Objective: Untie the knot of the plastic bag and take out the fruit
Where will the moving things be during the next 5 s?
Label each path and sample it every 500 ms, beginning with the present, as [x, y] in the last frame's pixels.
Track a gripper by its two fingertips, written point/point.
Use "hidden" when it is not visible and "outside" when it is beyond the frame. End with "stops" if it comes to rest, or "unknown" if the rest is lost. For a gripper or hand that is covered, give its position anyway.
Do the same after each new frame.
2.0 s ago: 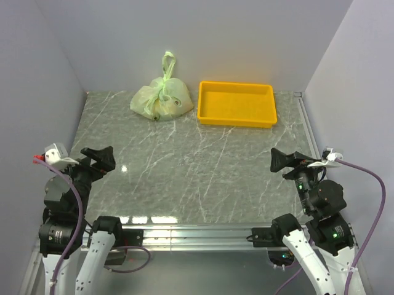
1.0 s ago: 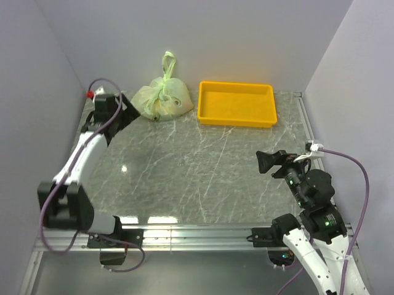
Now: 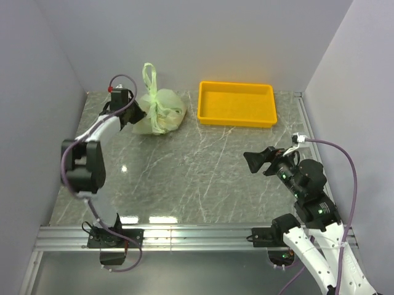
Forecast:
light green plastic bag: [159, 110] [190, 165] [194, 195] [189, 192] [189, 166] [190, 172] [189, 173] [188, 174] [189, 164] [188, 168] [191, 153]
yellow pear: hidden hidden hidden hidden [182, 177] [180, 187] [179, 188] [178, 187] [179, 181] [180, 183] hidden
round yellow and dark green fruit: hidden hidden hidden hidden [201, 183] [199, 192] [197, 193] [196, 190] [195, 182] [195, 185] hidden
red apple: hidden hidden hidden hidden hidden [183, 173] [182, 174] [180, 172] [179, 164] [180, 168] hidden
robot's left gripper: [147, 115]/[147, 115] [173, 162]/[173, 162] [171, 178]/[171, 178] [166, 174]/[166, 174] [143, 163]/[143, 162] [161, 153]/[177, 150] [170, 158]/[185, 150] [169, 157]/[169, 157] [159, 143]/[159, 143] [163, 151]/[163, 151] [153, 143]/[153, 143]
robot's right gripper: [244, 152]/[261, 151] [223, 158]/[238, 155] [199, 180]/[216, 175] [199, 190]/[208, 187] [232, 163]/[232, 163] [222, 170]/[222, 170] [218, 173]/[218, 173] [226, 168]/[226, 168] [225, 157]/[240, 154] [194, 154]/[209, 143] [238, 128]/[238, 128]

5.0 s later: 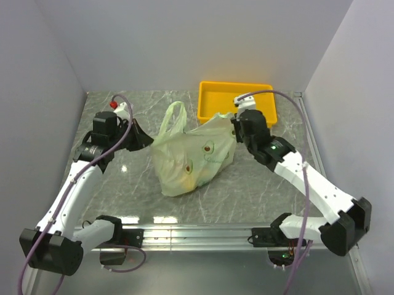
light green plastic bag: [191, 152] [198, 153] [197, 153] [197, 153] [198, 151] [198, 154] [197, 154] [197, 157] [202, 158] stops
robot's left gripper: [153, 140]/[153, 140] [153, 148]/[158, 147] [178, 123]/[193, 132] [196, 139]/[210, 147] [184, 180]/[189, 181] [181, 192]/[181, 192] [184, 184]/[184, 184] [179, 190]/[179, 190] [171, 199]/[175, 199] [186, 142]/[194, 144] [202, 151]/[205, 152]
robot's right gripper: [239, 126]/[239, 126] [234, 150]/[234, 150] [227, 154]/[227, 154] [228, 154]/[228, 154] [232, 140]/[232, 140] [238, 144]/[249, 146] [213, 135]/[229, 123] [198, 154]/[207, 144] [214, 137]/[214, 137] [209, 148]/[209, 148] [209, 145]/[209, 145]

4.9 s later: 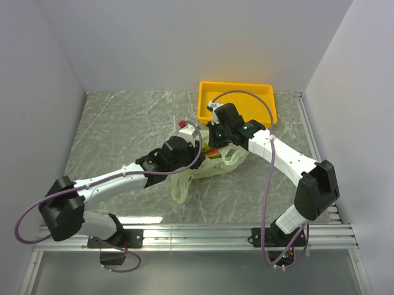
light green plastic bag: [203, 158] [203, 157] [198, 161] [196, 161] [194, 162] [191, 162] [194, 159] stops
red apple: hidden [195, 154] [191, 152] [189, 151] hidden [187, 154] [188, 152] [189, 153] hidden hidden [185, 150]
watermelon slice: [214, 153] [214, 154] hidden [209, 158] hidden hidden [209, 159] [209, 160] hidden hidden hidden
robot's left gripper: [201, 155]/[205, 156] [192, 167]/[194, 167] [177, 184]/[182, 184] [177, 177]/[185, 177] [157, 169]/[176, 166] [155, 168]/[165, 166] [163, 163]/[163, 163] [163, 164]/[163, 164] [164, 167]/[164, 167] [165, 167]/[165, 167] [160, 165]/[160, 165]
robot's right gripper: [210, 145]/[210, 145] [213, 143]/[213, 143] [216, 133]/[227, 133] [196, 130]/[209, 125] [180, 166]/[190, 160] [187, 164]/[197, 160] [216, 149]/[230, 143] [183, 134]/[196, 125] [174, 171]/[184, 165] [173, 161]/[184, 156] [178, 161]/[187, 157]

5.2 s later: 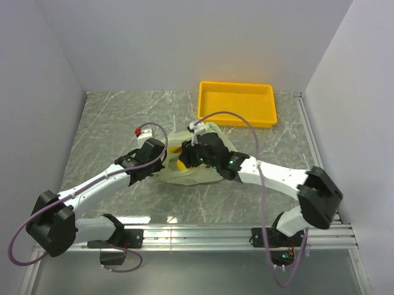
light green plastic bag: [195, 157] [195, 157] [195, 157] [193, 156] [192, 157] [192, 161] [192, 165] [193, 166] [193, 166] [195, 165] [197, 164]
yellow pear: [185, 163] [200, 130] [237, 101] [240, 110] [239, 111] [240, 110] [240, 109] [240, 109] [240, 109] [240, 109] hidden
round yellow and dark green fruit: hidden [198, 167] [194, 168] [192, 168] [192, 169] [193, 170] [195, 172] [195, 173] [194, 173] [192, 144] [235, 108]
robot's left gripper: [158, 163]/[158, 163] [156, 160]/[156, 160] [154, 158]/[154, 158] [151, 150]/[151, 150] [156, 150]/[156, 150] [155, 159]/[155, 159] [163, 172]/[163, 172] [167, 175]/[167, 175] [167, 175]/[167, 175] [166, 171]/[166, 171] [167, 171]/[167, 171]
robot's right gripper: [180, 157]/[188, 153] [187, 111]/[195, 108] [241, 89]/[249, 91] [239, 97]/[254, 102] [191, 101]/[200, 96] [201, 178]/[207, 175] [204, 171]/[217, 168] [187, 172]/[204, 167] [184, 176]/[199, 171] [183, 152]/[198, 143] [246, 97]/[262, 102]

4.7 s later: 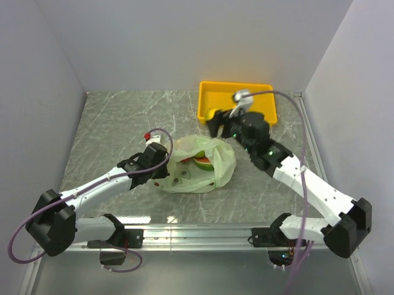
round yellow and dark green fruit: [213, 117] [248, 103] [260, 101] stops
robot's right gripper: [207, 121]/[224, 117] [255, 97]/[268, 103] [252, 95]/[267, 102] [231, 93]/[248, 96] [189, 161]/[202, 154] [202, 157]/[218, 154] [189, 153]/[203, 149] [179, 158]/[195, 159] [172, 148]/[188, 152] [175, 151]/[188, 154] [181, 159]/[194, 156]

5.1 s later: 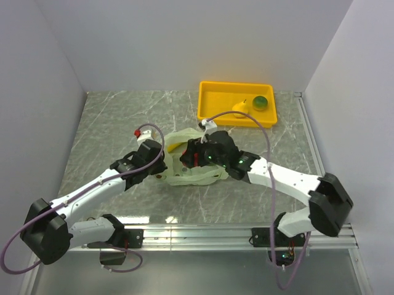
light green plastic bag: [196, 158] [197, 157] [198, 158] [198, 158] [197, 157] [196, 156] [198, 149] [198, 151] [198, 154] [199, 157] [197, 159]
red apple: [191, 158] [223, 106] [235, 98] [220, 103] [214, 103] [214, 103] [214, 103] [214, 103] [214, 103] hidden hidden
green apple: hidden [196, 146] [196, 146] [196, 146] [196, 146] [196, 147] [195, 146] [195, 146] [197, 143] [201, 112] [215, 110]
yellow banana: [179, 145] [179, 145] [179, 145] [179, 145] [179, 145] [179, 143] [181, 143] [182, 143] [183, 142] [188, 142] [188, 143]
robot's left gripper: [164, 164]/[164, 164] [164, 163]/[164, 163] [166, 166]/[166, 166] [166, 166]/[166, 166] [166, 164]/[166, 164] [169, 159]/[169, 159] [173, 162]/[173, 162] [174, 165]/[174, 165] [171, 163]/[171, 163] [167, 170]/[167, 170] [164, 170]/[164, 170]
robot's right gripper: [181, 158]/[193, 153] [214, 95]/[226, 96] [233, 93]/[243, 99] [230, 89]/[244, 94] [173, 137]/[184, 129] [185, 154]/[197, 150] [187, 135]/[203, 135] [190, 139]/[205, 139] [183, 140]/[197, 136] [202, 88]/[218, 87] [224, 97]/[239, 100]

